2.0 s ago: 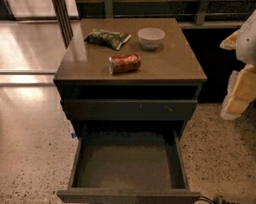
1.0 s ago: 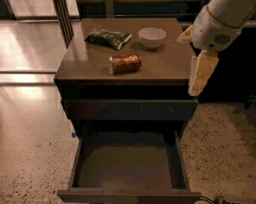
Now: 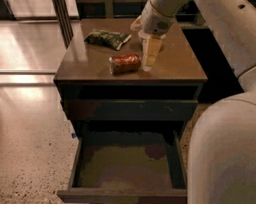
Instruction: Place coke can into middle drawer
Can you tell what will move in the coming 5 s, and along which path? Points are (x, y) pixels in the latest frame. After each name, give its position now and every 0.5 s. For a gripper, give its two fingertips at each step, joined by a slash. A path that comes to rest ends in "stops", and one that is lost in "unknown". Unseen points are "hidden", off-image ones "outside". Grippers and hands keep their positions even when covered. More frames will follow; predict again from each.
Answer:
red coke can: (125, 64) (125, 64) (125, 64) (125, 64) (125, 64) (125, 64) (125, 66) (126, 67) (126, 66) (130, 63) (134, 66)
robot gripper: (146, 69)/(132, 28) (138, 74)/(121, 36) (135, 82)/(117, 47) (134, 85)/(116, 51) (130, 82)/(114, 48) (128, 82)/(115, 53) (126, 79)/(117, 58) (124, 76)/(119, 61) (124, 76)/(119, 60) (128, 75)/(122, 57) (131, 79)/(125, 59)

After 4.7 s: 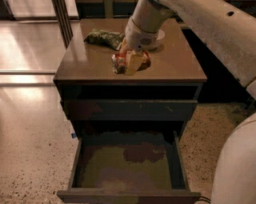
red coke can: (131, 62) (134, 77) (134, 91) (136, 104) (140, 134) (142, 155) (142, 157) (139, 169) (135, 175) (135, 175) (131, 169)
robot gripper: (129, 74)/(123, 55) (130, 90)/(125, 70) (130, 104)/(127, 84) (133, 117)/(129, 97) (136, 146)/(133, 127) (138, 167)/(136, 148) (138, 169)/(136, 151) (134, 181)/(134, 163) (130, 185)/(130, 168) (130, 185)/(130, 168) (126, 180)/(128, 163)

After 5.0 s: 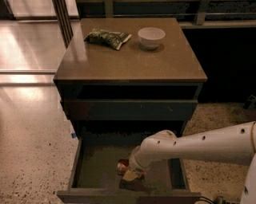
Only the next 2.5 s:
red coke can: (131, 169) (129, 163) (129, 161) (130, 161) stops
robot gripper: (126, 180)/(128, 163) (125, 172)/(126, 156) (124, 170)/(127, 154) (125, 169)/(128, 155) stops

